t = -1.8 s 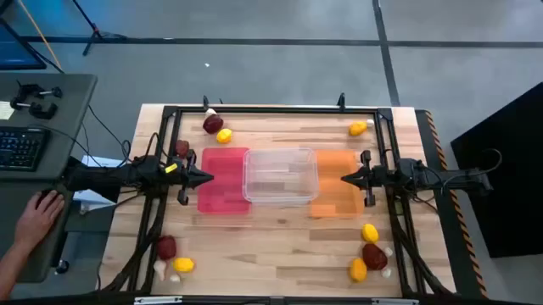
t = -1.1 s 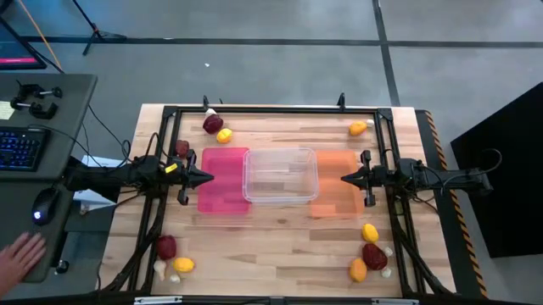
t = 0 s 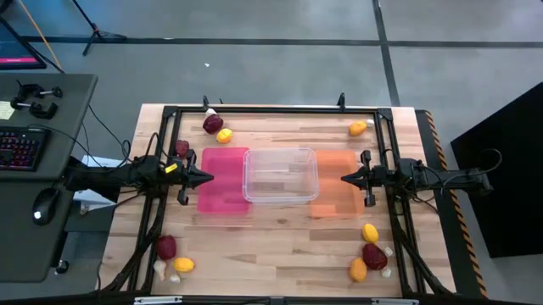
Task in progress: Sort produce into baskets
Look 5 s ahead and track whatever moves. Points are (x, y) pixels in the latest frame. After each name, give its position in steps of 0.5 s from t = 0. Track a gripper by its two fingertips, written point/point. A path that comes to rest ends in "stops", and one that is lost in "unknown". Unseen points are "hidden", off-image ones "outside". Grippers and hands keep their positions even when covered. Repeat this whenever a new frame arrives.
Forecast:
small dark red produce: (182, 149) hidden hidden (182, 149) (182, 149) (182, 149) (182, 149) (182, 149) (182, 149) (184, 152) (195, 157)
robot's left gripper: (214, 178)/(214, 178) (213, 177)/(213, 177) (214, 135)/(214, 135) (187, 126)/(187, 126) (186, 140)/(189, 141) (177, 143)/(188, 147) (169, 145)/(185, 146) (172, 145)/(187, 145) (174, 148)/(189, 147) (185, 142)/(196, 143) (205, 144)/(211, 149)

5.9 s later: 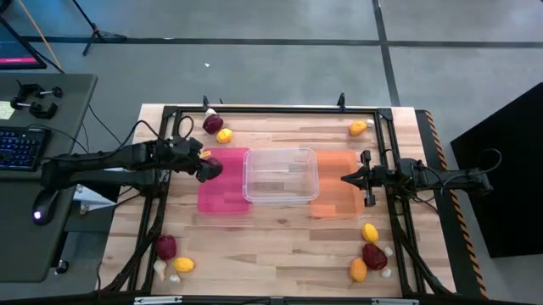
small dark red produce: (213, 167) (220, 180) (228, 194) (233, 204) stops
red onion: (213, 124) (213, 124) (213, 124) (213, 124) (213, 123) (212, 122) (212, 126) (209, 152) (212, 160) (231, 182) (234, 187)
robot's left gripper: (214, 165)/(221, 171) (218, 170)/(226, 170) (213, 141)/(226, 143) (204, 114)/(220, 122) (206, 118)/(221, 128) (208, 121)/(221, 130) (207, 111)/(217, 118) (209, 154)/(215, 160) (213, 162)/(219, 168) (219, 163)/(225, 173) (197, 159)/(200, 174)

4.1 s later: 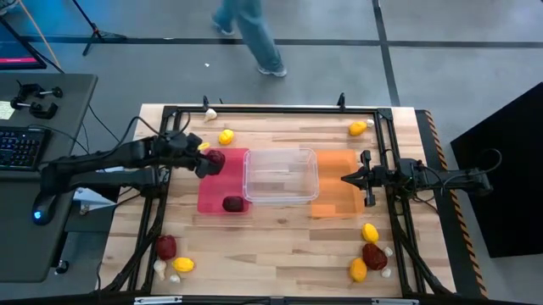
red onion: (215, 159) (235, 187) stops
dark red bell pepper: (166, 247) (166, 247) (166, 247) (166, 247) hidden hidden hidden hidden hidden (210, 180) (213, 178)
robot's left gripper: (215, 160)/(222, 167) (218, 160)/(224, 170) (193, 168)/(196, 185) (191, 212)/(180, 235) (176, 230)/(164, 253) (178, 232)/(160, 251) (179, 230)/(163, 248) (174, 233)/(165, 248) (199, 175)/(202, 194) (208, 173)/(214, 190) (209, 175)/(214, 194)

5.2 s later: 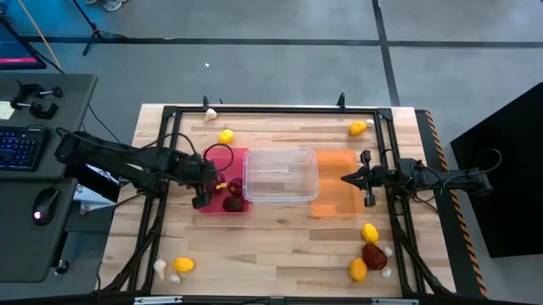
robot's left gripper: (209, 176)/(213, 197) (220, 160)/(224, 180) (220, 121)/(221, 131) (216, 105)/(220, 115) (212, 100)/(212, 112) (194, 104)/(194, 118) (193, 108)/(190, 124) stops
robot's right gripper: (341, 179)/(341, 179) (341, 179)/(341, 179) (341, 171)/(341, 171) (389, 138)/(389, 138) (350, 115)/(350, 115) (320, 169)/(321, 168) (363, 237)/(374, 227) (372, 260)/(386, 253) (370, 258)/(383, 251) stops

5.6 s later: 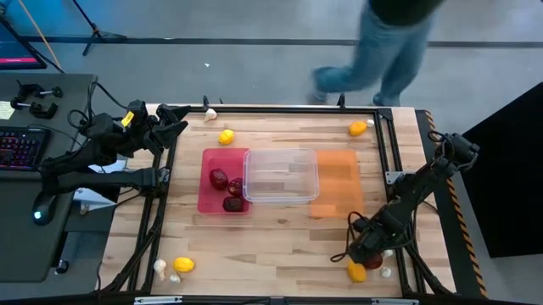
dark red bell pepper: (219, 179) (219, 179) (219, 179) (219, 179) (219, 179) (219, 179) (219, 180) (217, 187) (216, 195) stops
large dark red produce: (371, 257) (369, 257) (350, 242) (287, 196) (228, 155) (218, 153) (219, 151) (220, 162) (222, 172) stops
robot's left gripper: (193, 108)/(189, 122) (193, 108)/(189, 122) (192, 106)/(189, 119) (192, 105)/(189, 118) (187, 103)/(180, 117) (188, 105)/(179, 120) (189, 108)/(179, 124) (189, 108)/(179, 124) (209, 136)/(200, 150) (210, 209)/(208, 229) (195, 251)/(190, 276)
robot's right gripper: (360, 261)/(379, 252) (360, 264)/(380, 255) (356, 259)/(371, 251) (267, 194)/(275, 182) (218, 162)/(225, 150) (210, 161)/(219, 151) (210, 158)/(220, 147) (212, 143)/(220, 128) (263, 158)/(268, 139) (308, 175)/(318, 160) (324, 195)/(329, 179)

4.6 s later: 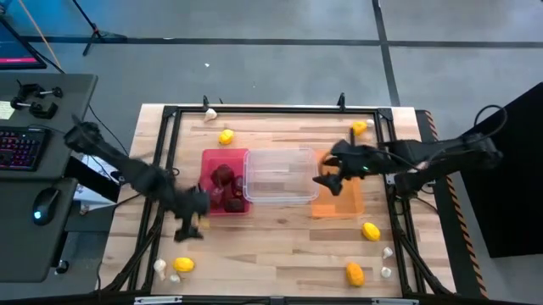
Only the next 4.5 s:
yellow lemon: (183, 264) hidden hidden hidden hidden hidden hidden (281, 179) (292, 184) (294, 184)
robot's left gripper: (205, 219)/(202, 241) (194, 255)/(188, 280) (187, 253)/(182, 278) (184, 249)/(182, 269) (206, 232)/(206, 242) (270, 148)/(276, 158) (273, 154)/(280, 164) (276, 157)/(283, 173) (255, 164)/(261, 183) (246, 165)/(253, 183)
robot's right gripper: (314, 178)/(323, 164) (325, 197)/(329, 180) (324, 195)/(330, 179) (323, 191)/(330, 176) (322, 186)/(330, 171) (319, 172)/(329, 158) (318, 172)/(328, 159) (318, 172)/(328, 159) (318, 204)/(320, 193) (333, 257)/(346, 243)

